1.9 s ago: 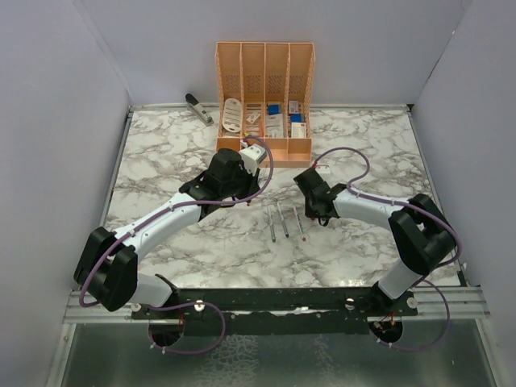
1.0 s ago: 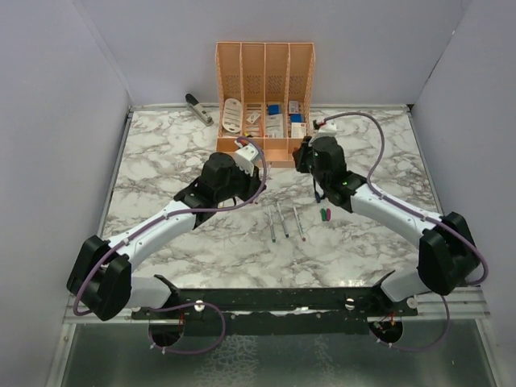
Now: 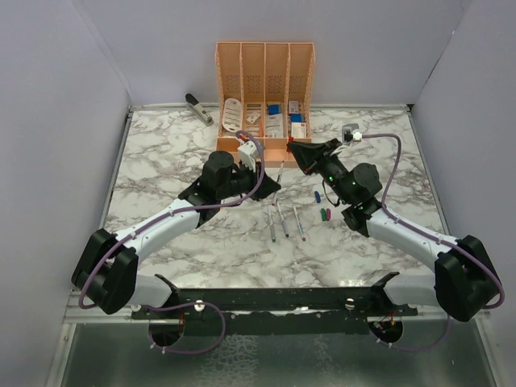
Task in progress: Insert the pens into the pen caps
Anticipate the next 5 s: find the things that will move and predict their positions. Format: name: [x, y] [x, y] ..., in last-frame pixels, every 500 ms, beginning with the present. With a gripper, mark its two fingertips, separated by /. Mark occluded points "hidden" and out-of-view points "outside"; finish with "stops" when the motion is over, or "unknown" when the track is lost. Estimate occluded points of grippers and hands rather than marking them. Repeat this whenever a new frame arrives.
red pen cap: [290, 143] [287, 146] [287, 147] [286, 148] [286, 147] [285, 147] [284, 147] [282, 147] [281, 147] [280, 148] [276, 151]
robot's right gripper: [289, 143]/[291, 142] [287, 144]/[288, 144] [286, 145]/[288, 145] [286, 148]/[287, 147] [285, 145]/[286, 144] [285, 145]/[286, 145] [283, 146]/[284, 146] [281, 146]/[282, 145] stops

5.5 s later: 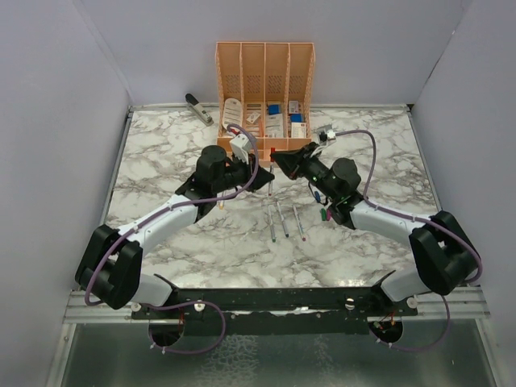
white pen with red end: [271, 174] [269, 172] [266, 168] [258, 154] [248, 134] [244, 157] [241, 185] [237, 193] [237, 193] [243, 193] [243, 193]
red pen cap: [272, 154] [270, 152] [265, 149] [255, 136] [242, 117] [242, 138] hidden hidden hidden [248, 176] [248, 176]
robot's left gripper: [273, 175]/[274, 176] [271, 173]/[273, 174] [266, 165]/[267, 166] [259, 161]/[261, 161] [246, 130]/[248, 130] [244, 148]/[246, 149] [239, 188]/[241, 188] [236, 192]/[238, 192] [234, 189]/[238, 189] [234, 183]/[239, 184] [240, 181]/[247, 182]
robot's right gripper: [272, 154]/[273, 153] [270, 153]/[271, 153] [265, 151]/[266, 150] [258, 149]/[260, 149] [260, 185]/[261, 185] [272, 175]/[275, 174] [284, 156]/[289, 155] [288, 157]/[292, 156] [288, 157]/[294, 157] [286, 159]/[310, 158] [291, 159]/[316, 159]

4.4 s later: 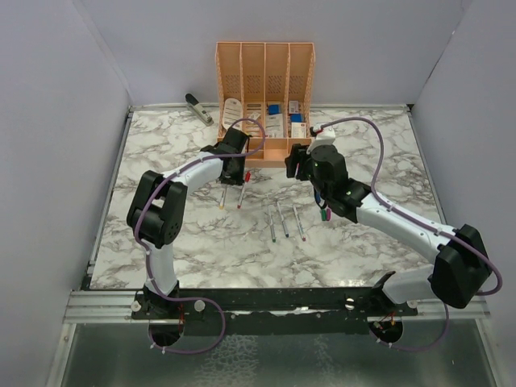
white pen with red end: [243, 193] [243, 193] [243, 193] [240, 192] [236, 191] [233, 191] [231, 193] [231, 193] [231, 193] hidden [231, 193]
red pen cap: [248, 176] [248, 176] hidden hidden hidden hidden hidden hidden hidden hidden [234, 175]
robot's left gripper: [234, 183]/[239, 184] [239, 181]/[245, 182] [240, 188]/[248, 189] [241, 187]/[242, 187] [233, 186]/[234, 186] [230, 186]/[234, 187] [227, 185]/[234, 186] [236, 176]/[244, 177] [257, 204]/[269, 208] [265, 219]/[277, 223] [264, 223]/[277, 228]
robot's right gripper: [287, 159]/[304, 157] [290, 158]/[316, 159] [291, 158]/[316, 159] [292, 157]/[316, 158] [291, 157]/[315, 157] [289, 157]/[313, 157] [288, 154]/[312, 154] [297, 154]/[319, 156] [317, 158]/[339, 163] [324, 163]/[345, 169] [322, 164]/[344, 168]

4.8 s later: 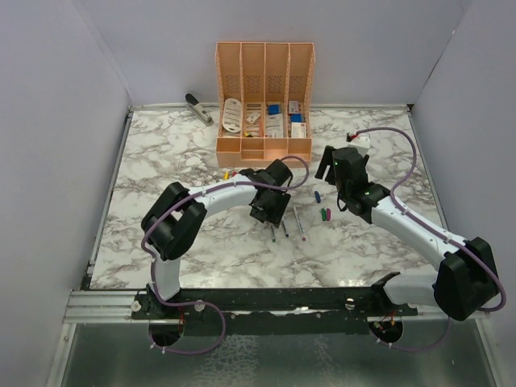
white pen with green end: [272, 224] [268, 222] [265, 220] [262, 219] stops
robot's left gripper: [265, 222]/[278, 227] [264, 223]/[275, 227] [263, 219]/[268, 221] [258, 212]/[266, 216] [258, 217]/[264, 219] [258, 220]/[261, 221] stops
robot's right gripper: [322, 164]/[344, 169] [323, 162]/[344, 167] [325, 160]/[346, 165] [326, 172]/[347, 177] [332, 188]/[351, 193] [329, 200]/[345, 202] [326, 204]/[339, 206] [325, 211]/[331, 211] [320, 208]/[326, 208] stops

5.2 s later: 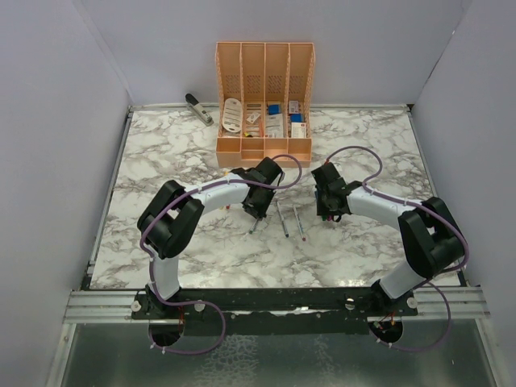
white pen with green end: [258, 218] [258, 218] [257, 217] [255, 208] [262, 178] [281, 162] [294, 167] stops
green pen cap: [323, 214] [323, 216] [324, 218] hidden hidden [315, 135] [304, 136] stops
robot's left gripper: [259, 220]/[261, 221] [259, 219]/[261, 220] [258, 217]/[260, 218] [253, 210]/[255, 211] [258, 182]/[261, 184] [282, 165]/[284, 167] [295, 168]/[296, 170] stops
robot's right gripper: [321, 212]/[327, 212] [323, 213]/[325, 213] [323, 210]/[325, 210] [310, 165]/[311, 165] [321, 149]/[323, 149] [316, 129]/[317, 128] [305, 133]/[306, 133] stops

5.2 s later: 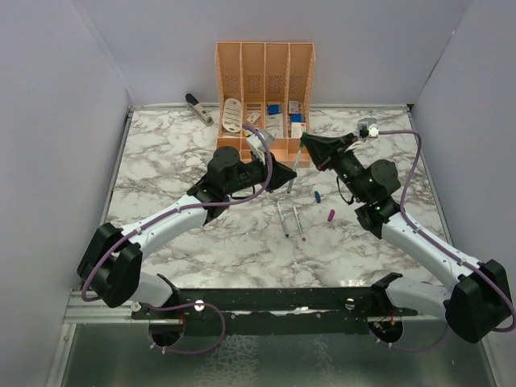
white pen with green end: [294, 171] [294, 171] [294, 171] [292, 168] [289, 166] [286, 166] [282, 166] [265, 177] [249, 188] [242, 195] [239, 197]
green pen cap: [303, 139] [302, 140] [301, 143] [297, 146] [293, 147] [289, 147] [285, 148] hidden hidden hidden hidden
robot's left gripper: [295, 172]/[296, 173] [295, 172]/[296, 173] [295, 172]/[296, 173] [291, 168]/[292, 170] [290, 162]/[292, 164] [285, 163]/[286, 165] [283, 165]/[285, 166] [266, 186]/[268, 187] [247, 186]/[249, 187] [241, 194]/[243, 195] [238, 193]/[242, 194]
robot's right gripper: [304, 136]/[305, 135] [304, 137]/[305, 136] [301, 141]/[302, 140] [295, 146]/[296, 146] [293, 143]/[294, 143] [286, 147]/[287, 147] [283, 146]/[284, 145] [288, 132]/[309, 125] [303, 140]/[326, 138] [304, 148]/[326, 146] [303, 150]/[327, 149]

